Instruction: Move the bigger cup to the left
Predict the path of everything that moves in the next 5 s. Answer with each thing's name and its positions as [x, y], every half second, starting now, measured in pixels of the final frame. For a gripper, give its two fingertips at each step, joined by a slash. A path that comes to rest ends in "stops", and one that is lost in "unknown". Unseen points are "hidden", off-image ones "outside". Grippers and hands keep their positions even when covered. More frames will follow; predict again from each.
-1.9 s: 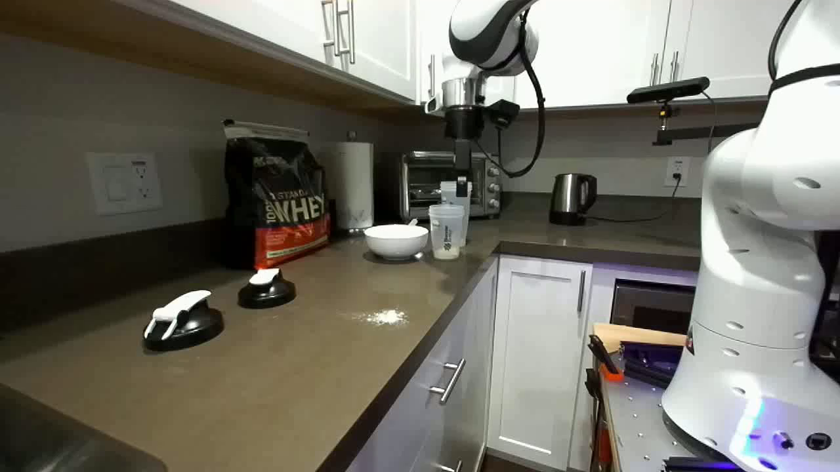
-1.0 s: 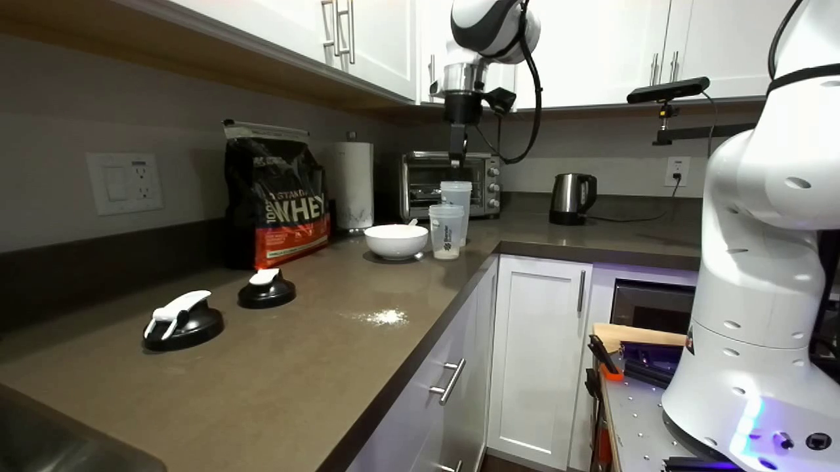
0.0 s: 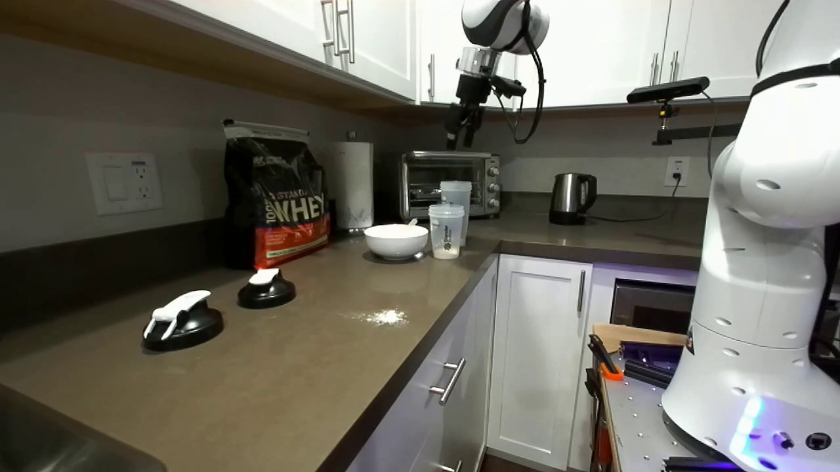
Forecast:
gripper: [467, 148]/[451, 151] [494, 150]/[473, 153] [501, 165]/[477, 167] [494, 172]/[469, 172] [490, 174]/[465, 175] [485, 176]/[461, 177] [487, 181]/[463, 182] [485, 182]/[459, 183] [476, 187]/[456, 188] stops

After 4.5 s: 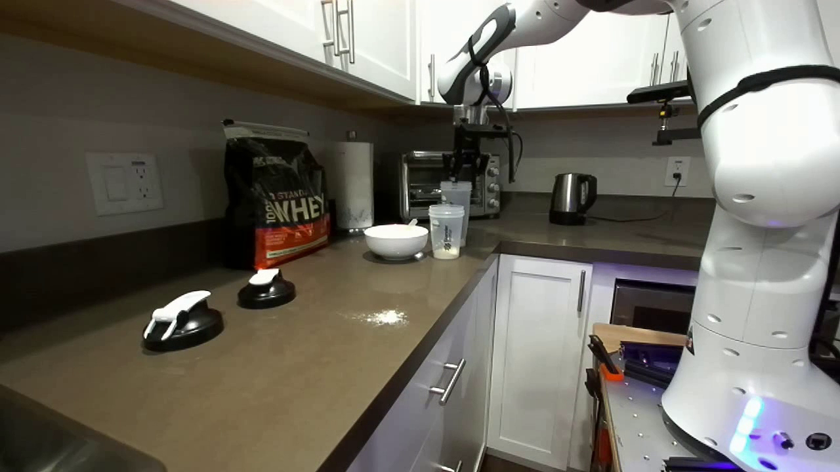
tall translucent shaker cup: [455, 212] [455, 212] [455, 212] [453, 211] [448, 200] [446, 183] [439, 159] [432, 147] [421, 146] [408, 151] [396, 161]
gripper: [472, 189]/[455, 190] [477, 189]/[461, 189] [477, 190]/[468, 190] [470, 190]/[468, 190] [463, 181]/[461, 181] [462, 161]/[460, 161] [457, 138]/[455, 138] [453, 125]/[451, 125] [441, 124]/[439, 124] [428, 126]/[426, 126] [416, 136]/[414, 135]

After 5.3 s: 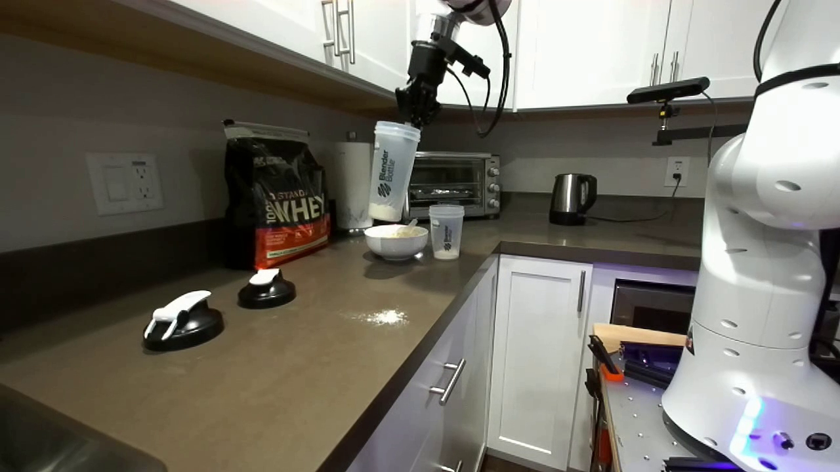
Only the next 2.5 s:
tall translucent shaker cup: [391, 170] [396, 192] [399, 212] [400, 231] stops
gripper: [411, 144]/[409, 143] [410, 161]/[408, 161] [414, 179]/[412, 179] [413, 198]/[411, 199] [415, 204]/[409, 205] [420, 197]/[405, 202]

